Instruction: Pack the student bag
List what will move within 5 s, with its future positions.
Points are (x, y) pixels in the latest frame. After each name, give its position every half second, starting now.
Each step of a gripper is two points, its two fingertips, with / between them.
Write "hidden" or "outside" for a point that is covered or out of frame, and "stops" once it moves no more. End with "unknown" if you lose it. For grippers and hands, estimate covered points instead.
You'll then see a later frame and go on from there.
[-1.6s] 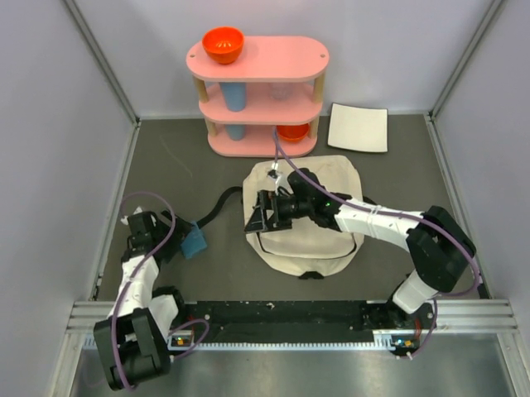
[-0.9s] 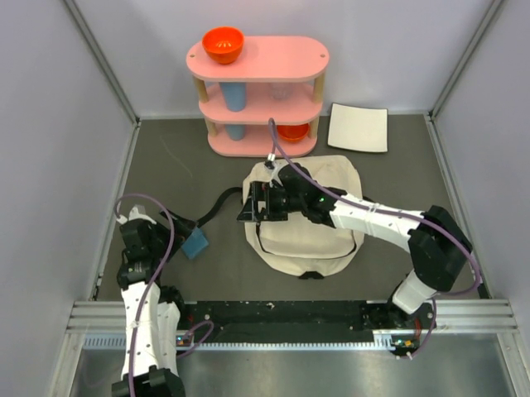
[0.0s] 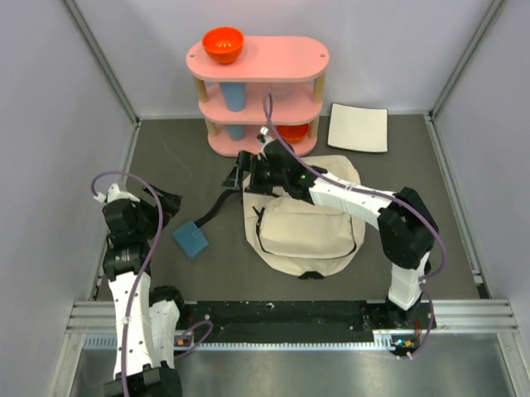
blue wallet: (190, 240) (190, 240) (190, 240) (192, 239) (202, 236) (203, 235) (203, 235) (213, 227) (235, 206) (244, 202) (248, 204)
robot's left gripper: (163, 215)/(180, 196) (166, 232)/(184, 214) (172, 243)/(187, 222) (180, 241)/(191, 225) (187, 238)/(196, 224) (189, 240)/(197, 226) (192, 239)/(197, 231) (189, 237)/(200, 221) (202, 194)/(213, 191) (221, 189)/(232, 194) (238, 191)/(242, 194)
robot's right gripper: (222, 187)/(243, 191) (223, 210)/(244, 209) (216, 217)/(234, 215) (209, 225)/(223, 225) (207, 231)/(221, 232) (203, 234)/(214, 235) (209, 237)/(211, 237) (216, 236)/(217, 236) (246, 206)/(246, 207) (255, 205)/(256, 205) (257, 210)/(257, 210)

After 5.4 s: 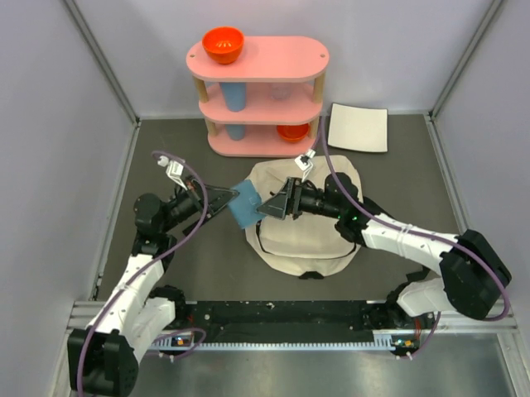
blue wallet: (247, 204) (241, 189) (244, 190) (248, 193) (276, 185) (331, 193) (372, 199) stops
robot's left gripper: (236, 191)/(236, 191) (225, 179)/(225, 179) (230, 180)/(230, 180) (236, 184)/(236, 184) (231, 180)/(242, 179) (254, 177)/(276, 181) (282, 158)/(302, 168) (296, 187)/(314, 197) (296, 193)/(315, 207) (303, 197)/(303, 198) (300, 195)/(300, 195)
robot's right gripper: (256, 208)/(264, 206) (262, 196)/(271, 199) (253, 200)/(256, 205) (253, 200)/(253, 200) (285, 189)/(286, 190) (351, 197)/(352, 198) (371, 206)/(372, 207) stops

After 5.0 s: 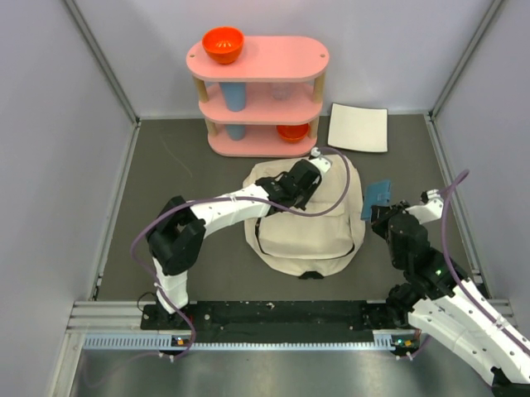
robot's left gripper: (301, 196)/(301, 196) (293, 189)/(297, 192) (285, 195)/(298, 205) (291, 197)/(291, 197) (296, 199)/(296, 199) (293, 200)/(303, 211) (300, 194)/(311, 205) (305, 191)/(318, 203) (308, 195)/(322, 209) (308, 189)/(322, 199) (300, 188)/(304, 191)

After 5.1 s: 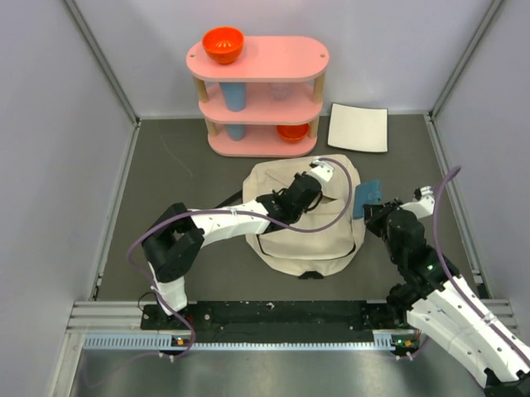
blue wallet: (367, 199) (349, 201) (331, 207) (318, 211) (307, 209) (305, 203) (308, 197) hidden hidden (298, 197) hidden
cream backpack with black straps: (304, 215) (303, 214) (302, 215) (300, 216) (299, 217) (299, 217) (298, 218) (297, 218) (295, 218) stops
robot's left gripper: (300, 189)/(302, 190) (299, 188)/(299, 188) (297, 190)/(297, 190) (297, 190)/(297, 190) (295, 189)/(295, 189) (296, 191)/(296, 191) (297, 193)/(297, 193) (296, 193)/(296, 193) (294, 191)/(294, 191) (293, 193)/(293, 193) (290, 192)/(290, 192)
robot's right gripper: (366, 206)/(367, 206) (349, 207)/(350, 208) (339, 214)/(340, 215) (326, 218)/(327, 219) (307, 210)/(307, 211) (311, 211)/(312, 211) (309, 194)/(309, 195) (300, 188)/(300, 189) (292, 187)/(299, 196) (305, 198)/(305, 198) (290, 191)/(291, 193)

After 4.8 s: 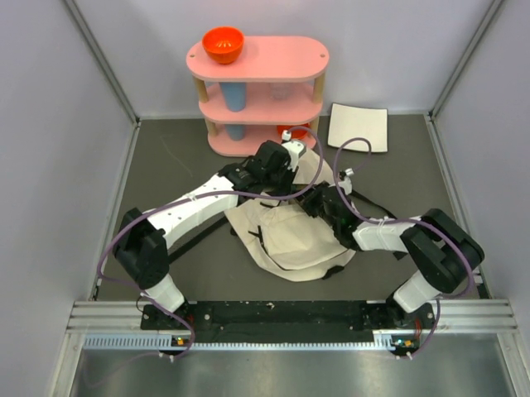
robot's left gripper: (291, 192)/(291, 192) (290, 194)/(290, 194) (272, 193)/(287, 199) (235, 216)/(251, 214) (243, 222)/(259, 217) (241, 228)/(255, 220) stops
robot's right gripper: (292, 193)/(292, 193) (300, 190)/(309, 199) (332, 194)/(342, 203) (279, 170)/(290, 172) (274, 204)/(283, 204) (266, 202)/(275, 198) (257, 213)/(265, 206) (264, 212)/(269, 206) (264, 213)/(268, 208) (266, 209)/(266, 209) (263, 209)/(263, 209)

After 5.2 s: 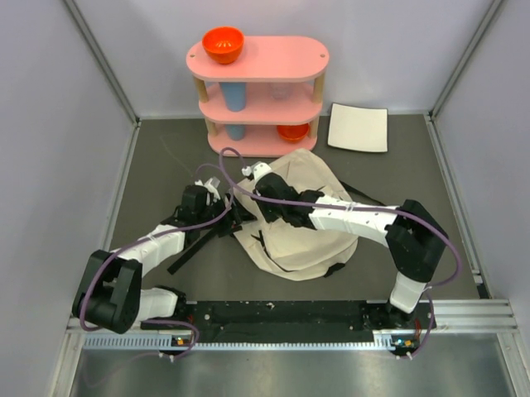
robot's left gripper: (242, 227)/(256, 218) (247, 224)/(259, 215) (252, 224)/(261, 218) (255, 217)/(255, 217) (250, 192)/(250, 192) (248, 209)/(263, 205) (261, 205)/(262, 205) (260, 203)/(260, 203) (255, 205)/(255, 205) stops
robot's right gripper: (263, 210)/(263, 210) (274, 202)/(274, 202) (274, 205)/(275, 205) (275, 205)/(276, 205) (278, 197)/(278, 197) (278, 194)/(278, 194) (278, 195)/(278, 195) (289, 192)/(289, 192) (310, 193)/(310, 193) (282, 186)/(293, 187) (279, 196)/(290, 198)

